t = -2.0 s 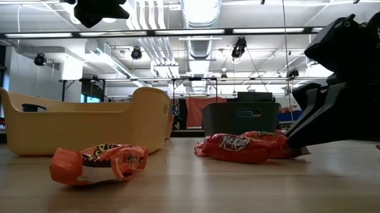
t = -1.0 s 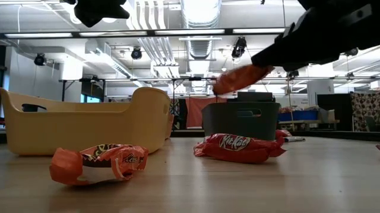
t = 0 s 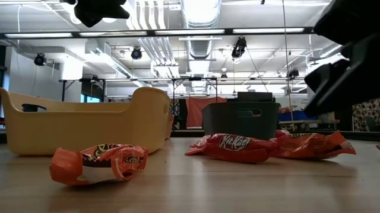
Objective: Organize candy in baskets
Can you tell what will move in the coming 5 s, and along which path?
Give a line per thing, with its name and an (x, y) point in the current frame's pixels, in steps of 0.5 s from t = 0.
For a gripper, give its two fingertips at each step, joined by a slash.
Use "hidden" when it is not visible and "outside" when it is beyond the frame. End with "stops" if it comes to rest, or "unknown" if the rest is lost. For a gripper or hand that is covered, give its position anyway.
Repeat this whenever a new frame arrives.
orange Reese's candy: (312, 146) (306, 137) (301, 129) (272, 109) (206, 72) (157, 67) (134, 71) hidden hidden hidden hidden
robot's left gripper: (128, 14)/(124, 4) (128, 14)/(124, 4) (128, 14)/(124, 4) (130, 23)/(127, 14) (132, 30)/(129, 22) (131, 28)/(128, 20) (129, 17)/(126, 7) (129, 17)/(126, 7) (129, 18)/(126, 8) (129, 18)/(126, 8) (130, 22)/(127, 13)
robot's right gripper: (320, 111)/(309, 114) (324, 156)/(308, 155) (318, 160)/(314, 159) (295, 112)/(292, 113) (210, 77)/(210, 77) (159, 78)/(161, 77) (143, 90)/(147, 88) (141, 79)/(146, 77) (171, 37)/(175, 43) (242, 77)/(241, 83) (277, 115)/(275, 114)

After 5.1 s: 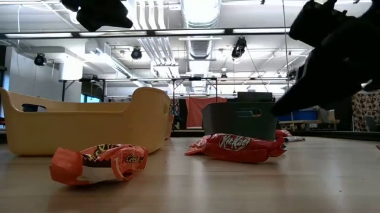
brown wrapped chocolate bar: hidden hidden hidden hidden hidden hidden hidden hidden (241, 114) (233, 72) (230, 71)
robot's right gripper: (273, 113)/(272, 113) (265, 125)/(266, 123) (260, 134)/(264, 134) (259, 137)/(262, 138) (261, 140)/(262, 139) (263, 137)/(261, 133) (258, 147)/(254, 136) (258, 154)/(257, 149) (256, 127)/(256, 127) (235, 43)/(235, 43) (231, 74)/(231, 74)

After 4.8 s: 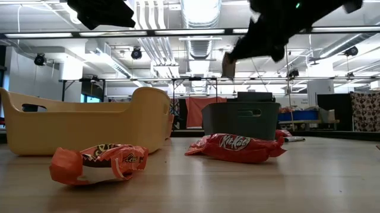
brown wrapped chocolate bar: (229, 66) (232, 79) (234, 87) hidden hidden hidden hidden hidden hidden hidden hidden
robot's right gripper: (230, 60)/(230, 60) (232, 76)/(232, 76) (231, 76)/(235, 79) (238, 77)/(246, 82) (279, 89)/(286, 89) (299, 109)/(306, 108) (282, 113)/(291, 113) (282, 123)/(291, 123) (282, 134)/(290, 135) (284, 135)/(286, 135) (278, 123)/(278, 123)

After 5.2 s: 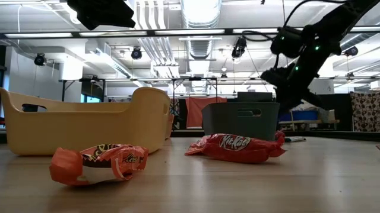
red KitKat candy: (277, 136) (277, 136) (278, 136) (279, 136) (281, 133) (280, 111) (262, 49) (250, 11) (237, 25) stops
robot's left gripper: (133, 24)/(132, 16) (134, 23)/(133, 15) (134, 23)/(133, 15) (135, 27)/(134, 20) (135, 29)/(134, 23) (143, 9)/outside outside outside outside (217, 12)/(220, 5) (218, 10)/(219, 10)
robot's right gripper: (274, 114)/(274, 114) (286, 120)/(286, 120) (279, 125)/(282, 125) (272, 131)/(285, 130) (277, 140)/(284, 138) (275, 115)/(277, 115) (249, 45)/(250, 47) (229, 9)/(229, 11) (217, 21)/(217, 23) (218, 18)/(217, 20) (217, 18)/(217, 20)

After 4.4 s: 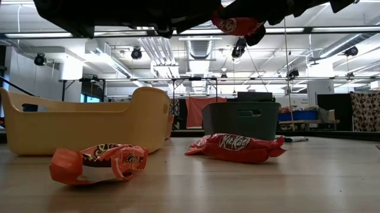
red KitKat candy: (237, 24) (236, 23) (235, 23) (197, 46) (160, 68) hidden hidden hidden hidden hidden hidden
robot's left gripper: (216, 12)/(220, 4) (218, 11)/(219, 9) (218, 6)/(218, 6) outside (158, 53)/(158, 53) (147, 82)/(147, 82) (145, 85)/(145, 86) (145, 80)/(147, 82) (152, 44)/(153, 42) (152, 2)/outside (153, 3)/outside
robot's right gripper: (218, 19)/(217, 20) (217, 18)/(217, 20) (219, 14)/(217, 24) (224, 9)/(219, 27) (224, 2)/(220, 22) (222, 7)/(220, 27) (223, 10)/(221, 30) (229, 26)/(231, 47) (266, 42)/(271, 64) (342, 76)/(354, 88) outside

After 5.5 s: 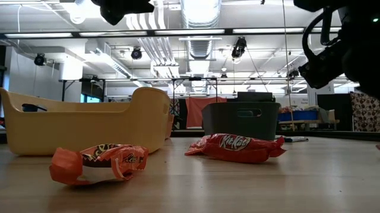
orange Reese's candy: (379, 147) (354, 114) (262, 41) (164, 19) (135, 44) (111, 76) (112, 117) stops
red KitKat candy: (242, 148) (242, 148) (242, 148) (242, 148) (242, 148) (242, 148) (242, 148) (242, 148) (242, 148) (242, 142) (236, 144)
robot's left gripper: (152, 8)/outside (147, 19)/(145, 12) (137, 29)/(134, 21) (112, 29)/(106, 19) (77, 26)/(66, 13) (72, 31)/(61, 18) (75, 32)/(65, 20) (83, 33)/(75, 22) (93, 25)/(85, 14) (102, 23)/(93, 11) (111, 16)/(103, 4)
robot's right gripper: outside outside (247, 35)/(247, 36) (154, 19)/(154, 19) (132, 51)/(133, 51) (119, 60)/(119, 60) (118, 61)/(126, 63) (150, 45)/(157, 57) (243, 85)/(240, 94) (265, 149)/(261, 144) (265, 155)/(264, 155)

